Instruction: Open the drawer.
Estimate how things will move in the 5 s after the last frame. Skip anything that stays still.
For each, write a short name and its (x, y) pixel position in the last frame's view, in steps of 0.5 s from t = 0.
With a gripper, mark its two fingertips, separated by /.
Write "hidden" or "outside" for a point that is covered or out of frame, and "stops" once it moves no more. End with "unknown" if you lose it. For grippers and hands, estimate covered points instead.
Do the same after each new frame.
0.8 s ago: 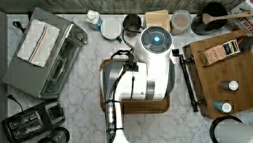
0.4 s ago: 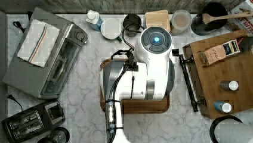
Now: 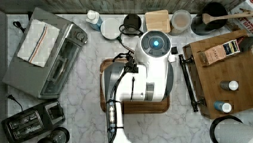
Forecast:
gripper: (152, 71)/(135, 60) (155, 76)/(137, 74) (164, 75)/(147, 78) (178, 76)/(161, 80) (189, 72)/(171, 76) (192, 73)/(175, 79) (195, 75)/(178, 80) (201, 79)/(184, 83) (198, 78)/(181, 81) (195, 78)/(179, 81) (192, 80)/(176, 82)

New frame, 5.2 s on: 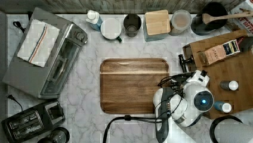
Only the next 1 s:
wooden drawer with black handle: (194, 81) (189, 83) (184, 84)
gripper: (191, 80)/(175, 82) (185, 81)/(170, 85) (178, 81)/(163, 85)

